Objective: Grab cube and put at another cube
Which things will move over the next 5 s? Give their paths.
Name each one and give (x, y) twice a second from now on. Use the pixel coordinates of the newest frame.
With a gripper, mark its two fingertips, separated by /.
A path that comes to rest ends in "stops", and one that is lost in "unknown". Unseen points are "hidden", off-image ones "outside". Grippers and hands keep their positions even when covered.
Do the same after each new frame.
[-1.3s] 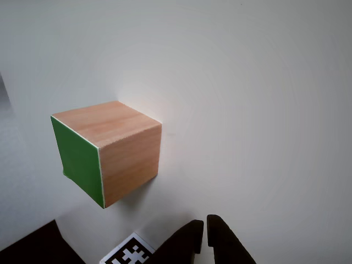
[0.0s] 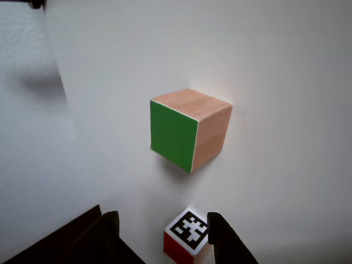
wooden cube with green top: (191, 127) (199, 142) (169, 158) (139, 176) (145, 200) (150, 224) (152, 234) stops
black robot gripper: (114, 212)/(212, 213) (74, 217)/(212, 211) (49, 222)/(212, 211) (37, 226)/(212, 212) (60, 221)/(213, 212) (82, 216)/(214, 212) (92, 215)/(214, 212) stops

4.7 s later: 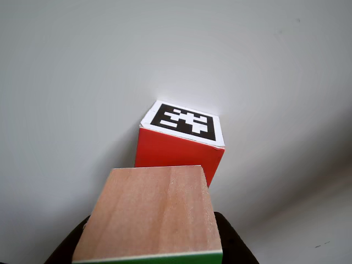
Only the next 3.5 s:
wooden cube with green top: (152, 235) (151, 233) (152, 225) (165, 186) (195, 141) hidden hidden hidden
black robot gripper: (92, 215)/(214, 212) (89, 214)/(213, 211) (75, 217)/(212, 211) (34, 226)/(212, 211) (76, 217)/(212, 211) (120, 219)/(212, 213) (165, 220)/(211, 214) (200, 221)/(211, 215)

